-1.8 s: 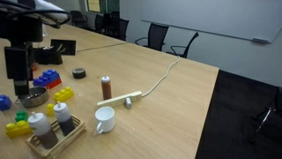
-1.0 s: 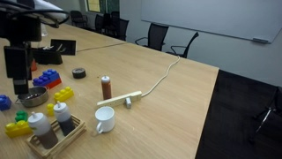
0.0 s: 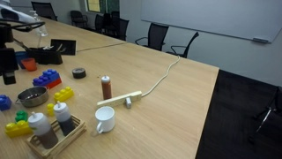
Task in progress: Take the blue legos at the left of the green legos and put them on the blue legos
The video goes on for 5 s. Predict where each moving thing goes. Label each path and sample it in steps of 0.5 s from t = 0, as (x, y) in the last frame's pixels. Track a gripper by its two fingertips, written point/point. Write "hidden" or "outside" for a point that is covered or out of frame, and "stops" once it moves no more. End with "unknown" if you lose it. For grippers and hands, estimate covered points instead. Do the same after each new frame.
gripper: (10, 84)/outside (6, 83)/outside (0, 85)/outside outside (3, 96)/outside (3, 95)/outside outside outside outside (7, 97)/outside (12, 98)/outside

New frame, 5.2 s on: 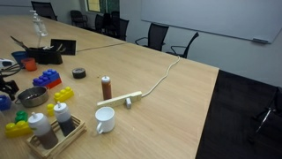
small blue lego block: (4, 102) (4, 102) (5, 98) (8, 88) (19, 80) (33, 73) (42, 70) (42, 69) (38, 73) (38, 76) (39, 76)
gripper: (12, 99)/outside (11, 102)/outside (11, 101)/(2, 102) (9, 90)/(1, 89) (20, 83)/(14, 82) (35, 75)/(29, 74) (44, 71)/(39, 70) (46, 70)/(40, 69) (40, 73)/(35, 73) (40, 76)/(34, 75) (41, 77)/(36, 76)

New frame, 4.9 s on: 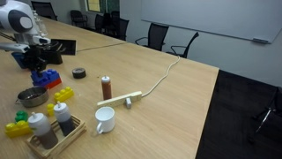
small blue lego block: (39, 76) (41, 77) (41, 78) (40, 80) (39, 80) (34, 81) (30, 81) stops
blue and red lego stack: (48, 80) (48, 80) (47, 80) (46, 81) (44, 82) (40, 82) (37, 82) stops
gripper: (41, 77)/(35, 76) (43, 77)/(38, 76) (43, 79)/(38, 78) (42, 81)/(37, 80) (41, 81)/(36, 80) (37, 84)/(31, 82) (39, 86)/(26, 82) (41, 80)/(27, 77) (39, 75)/(25, 71) (37, 81)/(24, 77) (23, 93)/(11, 86)

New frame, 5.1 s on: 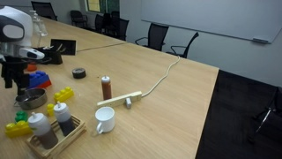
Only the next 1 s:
gripper: (21, 95)/(9, 88) (13, 100)/(2, 93) (13, 103)/(1, 95)

